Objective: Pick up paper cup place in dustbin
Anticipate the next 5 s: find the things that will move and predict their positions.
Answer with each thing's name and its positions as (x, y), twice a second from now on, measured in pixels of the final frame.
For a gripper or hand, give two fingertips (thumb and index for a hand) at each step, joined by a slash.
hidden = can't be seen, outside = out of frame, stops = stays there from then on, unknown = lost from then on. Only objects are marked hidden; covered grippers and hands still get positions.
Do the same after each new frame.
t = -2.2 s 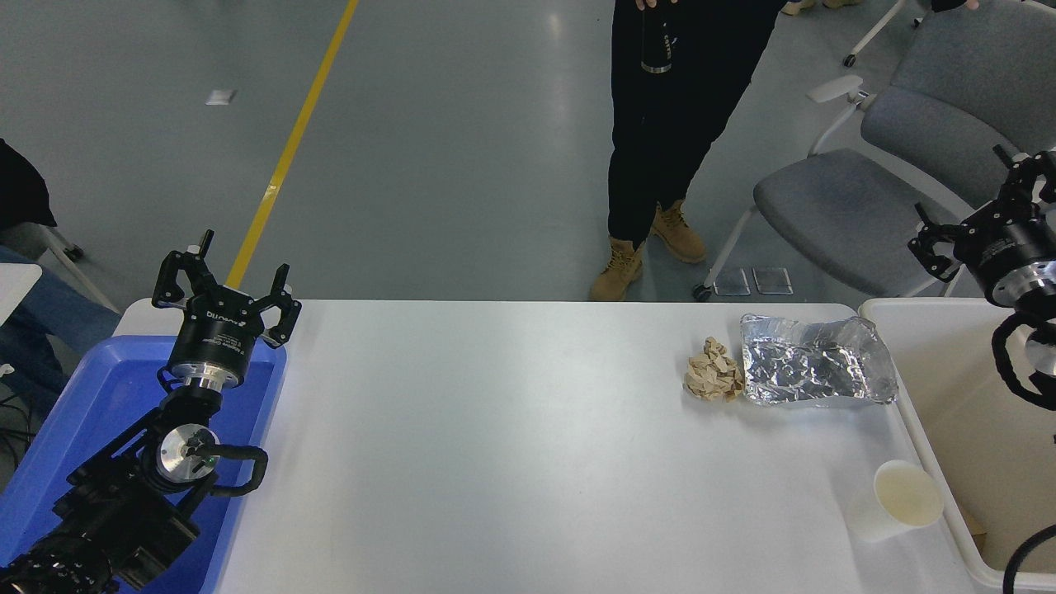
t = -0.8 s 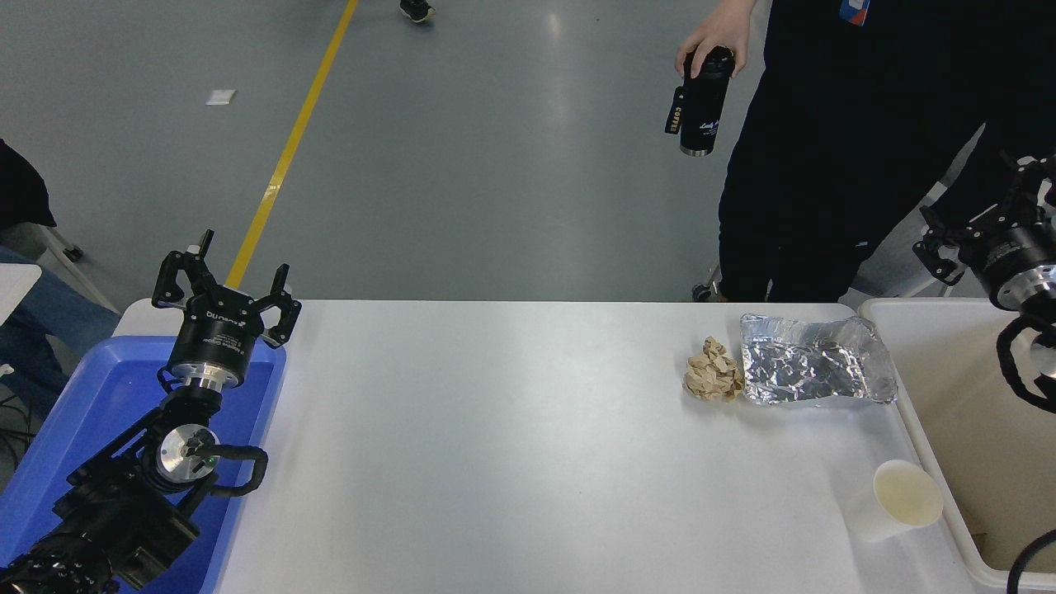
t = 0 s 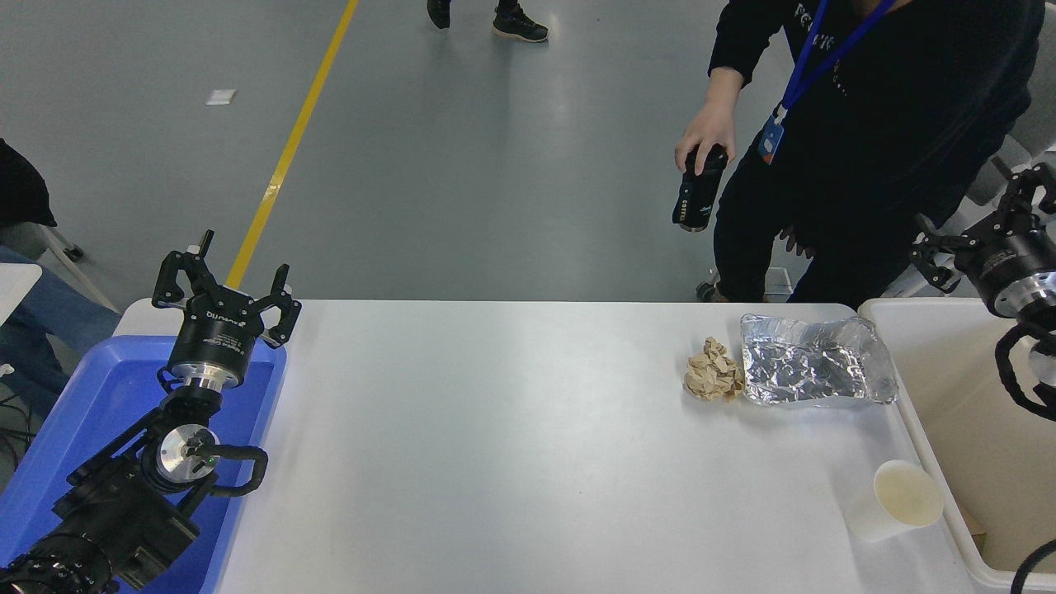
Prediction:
human hand on the left: (731, 162)/(698, 173) (773, 176)/(748, 189) (861, 179)/(836, 194) (876, 180)/(855, 202) (860, 172)/(842, 198) (856, 171)/(830, 204) (850, 176)/(824, 214) (853, 172)/(834, 213) (881, 168)/(865, 208) (942, 180)/(946, 210) (986, 212)/(994, 250)
human hand on the right: (784, 231)/(789, 249) (802, 242)/(805, 262) (860, 217)/(847, 241) (868, 179)/(845, 210) (868, 189)/(841, 210) (864, 194)/(838, 210) (858, 198)/(834, 213) (870, 191)/(849, 206) (906, 191)/(893, 211) (968, 169)/(978, 197) (1017, 204)/(1004, 217)
robot's right gripper: (990, 163)/(919, 216) (982, 148)/(926, 211) (927, 173)/(943, 236) (884, 194)/(940, 235) (908, 300)/(994, 324) (903, 297)/(1000, 313) (902, 357)/(997, 375) (914, 445)/(1002, 463) (912, 484)/(994, 502) (925, 506)/(968, 515) (942, 505)/(942, 505)

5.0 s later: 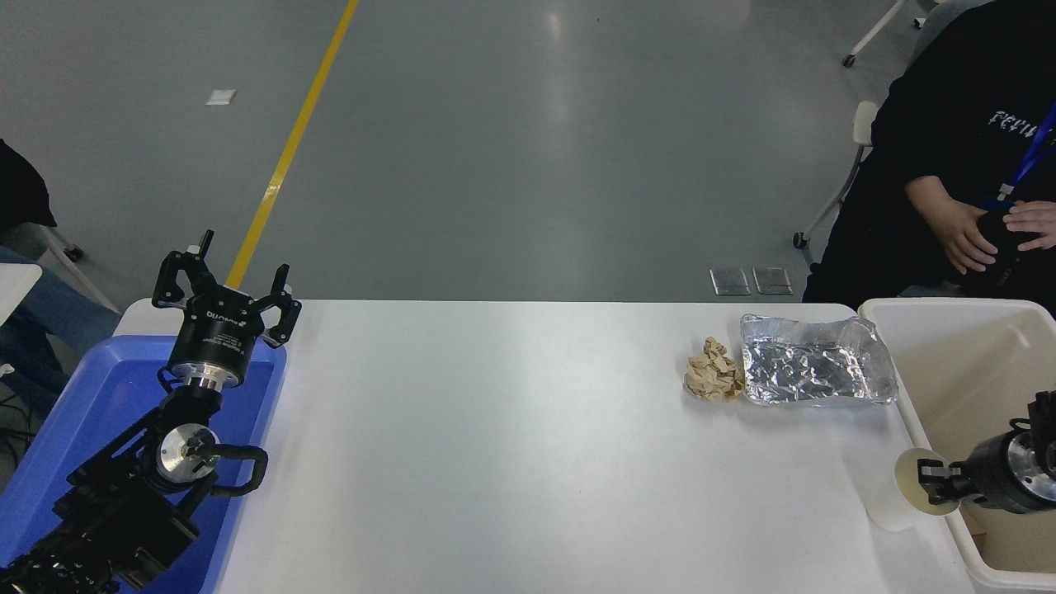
white paper cup: (911, 490) (903, 413) (888, 235) (914, 184) (977, 195) (1041, 231) hidden (1025, 450) hidden hidden hidden
human hand on the left: (987, 213)/(995, 251) (1014, 242)/(1029, 277) (1011, 274)/(994, 299) (998, 277)/(972, 301) (984, 279)/(955, 303) (982, 288)/(953, 305) stops
human hand on the right: (1018, 205)/(1005, 218) (1041, 231)/(1046, 242) outside outside (1009, 283)/(1014, 300) (1008, 289)/(1010, 302) (1020, 297)/(1013, 305) (1013, 295)/(1003, 304) outside (1016, 297)/(1008, 304) (1003, 295)/(992, 300)
robot's right gripper: (941, 504)/(941, 504) (929, 425)/(929, 425) (913, 257)/(913, 257) (925, 187)/(925, 187) (1026, 201)/(1026, 201) outside outside (1044, 429)/outside (996, 348)/(1054, 399) (840, 158)/(898, 198) (731, 132)/(807, 161)

